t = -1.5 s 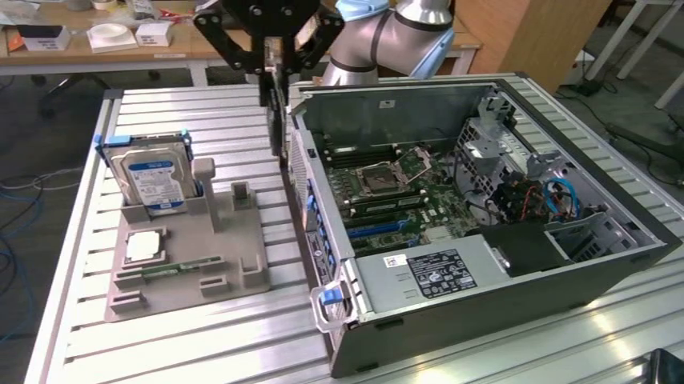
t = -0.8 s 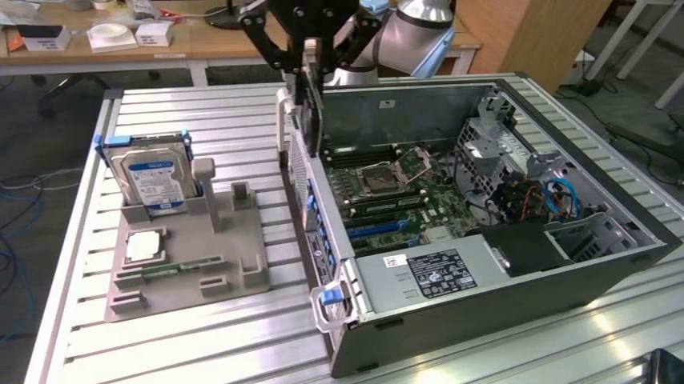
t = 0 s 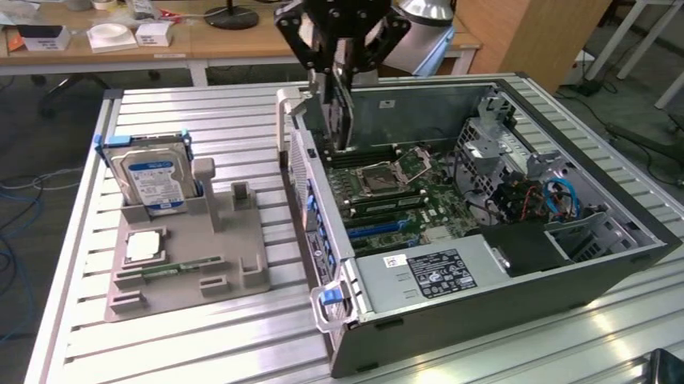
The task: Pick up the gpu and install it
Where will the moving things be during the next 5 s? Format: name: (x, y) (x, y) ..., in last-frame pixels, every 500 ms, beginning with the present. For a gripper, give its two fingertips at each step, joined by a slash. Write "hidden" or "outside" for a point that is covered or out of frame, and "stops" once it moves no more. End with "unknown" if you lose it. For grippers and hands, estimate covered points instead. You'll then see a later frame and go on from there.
green graphics card with black cooler: (338, 103) (358, 102) (377, 101) (391, 101) (405, 100) (417, 100) (428, 99) (439, 99) (446, 98) stops
gripper: (340, 102)/(326, 102) (359, 101)/(345, 102) (376, 100)/(363, 101) (394, 99)/(381, 100) (411, 98)/(398, 99) (427, 97)/(415, 98) (443, 96)/(431, 97) (455, 96)/(443, 96) stops

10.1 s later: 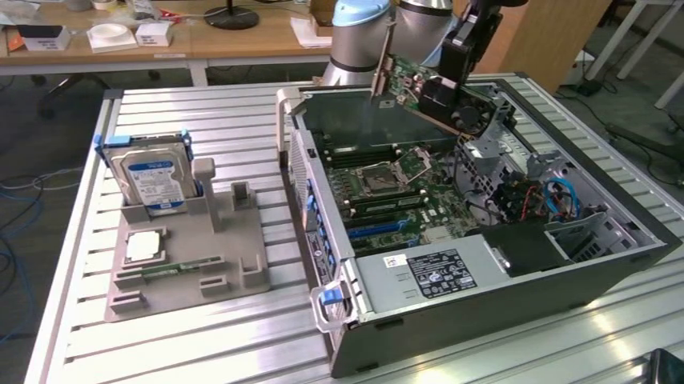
green graphics card with black cooler: (434, 99) (433, 100) (433, 100) (432, 101) (431, 101) (430, 102) (428, 106) (426, 112) (423, 129) (420, 138) (418, 143)
gripper: (448, 98)/(444, 103) (448, 98)/(444, 104) (447, 99)/(444, 105) (446, 100)/(445, 106) (446, 100)/(445, 107) (445, 101)/(446, 108) (444, 104)/(446, 112) (442, 109)/(445, 116) (440, 132)/(444, 139) (437, 134)/(442, 142) (435, 139)/(441, 147)

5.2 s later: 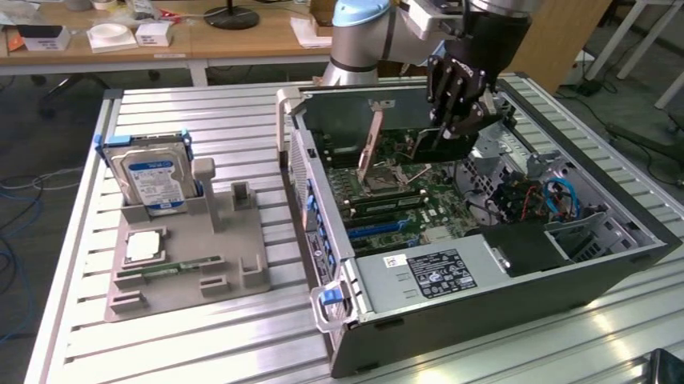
green graphics card with black cooler: (417, 145) (414, 150) (412, 155) (409, 159) (404, 164) (400, 168) (398, 172) (396, 177) (394, 182) (393, 187) (391, 192)
gripper: (433, 141)/(439, 149) (430, 146)/(435, 154) (429, 150)/(434, 158) (427, 154)/(432, 162) (421, 157)/(426, 165) (418, 162)/(423, 170) (414, 167)/(419, 175) (412, 171)/(416, 179) (410, 176)/(414, 184) (407, 180)/(412, 188) (405, 185)/(409, 193)

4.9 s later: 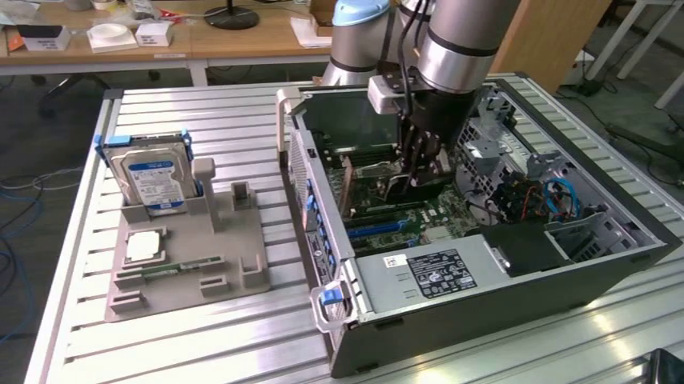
green graphics card with black cooler: (391, 191) (389, 194) (388, 197) (386, 200) (384, 203) stops
gripper: (406, 184)/(410, 192) (404, 188)/(408, 196) (398, 191)/(402, 199) (395, 195)/(399, 203) (394, 199)/(398, 207) stops

